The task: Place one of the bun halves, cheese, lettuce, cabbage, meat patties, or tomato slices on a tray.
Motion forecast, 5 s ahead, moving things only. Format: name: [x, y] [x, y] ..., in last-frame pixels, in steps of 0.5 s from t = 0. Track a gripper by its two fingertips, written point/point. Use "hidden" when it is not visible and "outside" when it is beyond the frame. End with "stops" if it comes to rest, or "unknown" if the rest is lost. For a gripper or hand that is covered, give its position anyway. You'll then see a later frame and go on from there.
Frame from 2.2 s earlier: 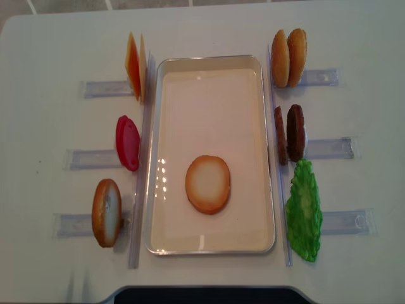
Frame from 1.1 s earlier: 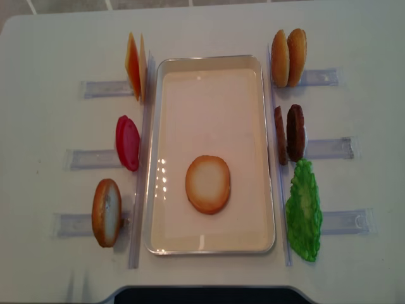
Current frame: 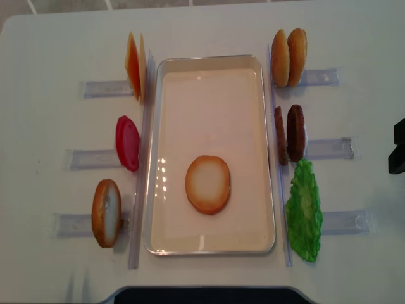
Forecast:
green lettuce leaf: [306, 203] [306, 203] [306, 203] [306, 203] [306, 203] [306, 203] [306, 192] [306, 175] [264, 173] [216, 173] [196, 175]
black robot gripper: [391, 173]/[404, 172] [365, 179]/[393, 176] [341, 187]/[366, 186] [316, 195]/[339, 195] [299, 202]/[318, 203] [304, 205]/[316, 206] [304, 194]/[315, 198] [301, 175]/[313, 183] [264, 174]/[271, 175] [222, 176]/[223, 169] [203, 178]/[203, 168]

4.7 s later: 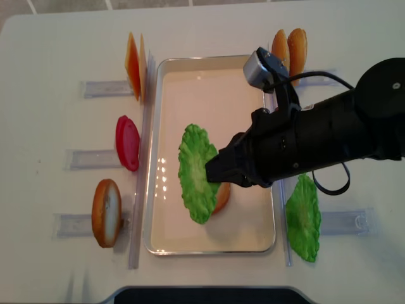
green lettuce leaf: [199, 174] [194, 176] [189, 178] [192, 175] [196, 172] [198, 168] [198, 170] [198, 178] [200, 183] [203, 184] [205, 184]
black robot gripper: [207, 177]/[206, 167] [202, 178]/[201, 168] [196, 179]/[195, 170] [199, 177]/[198, 167] [201, 173]/[200, 164] [204, 170]/[202, 160] [204, 171]/[203, 161] [205, 178]/[204, 168] [217, 180]/[217, 171] [256, 159]/[264, 158] [294, 139]/[312, 145]

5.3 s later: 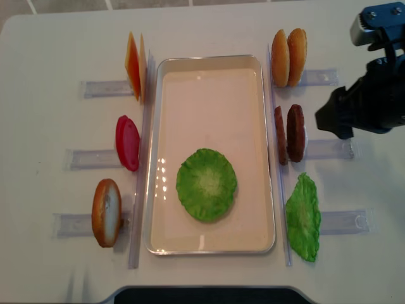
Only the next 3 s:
black robot gripper: [318, 125]/[342, 136] [371, 155]/[381, 160] [403, 172]/[404, 174] outside outside outside outside

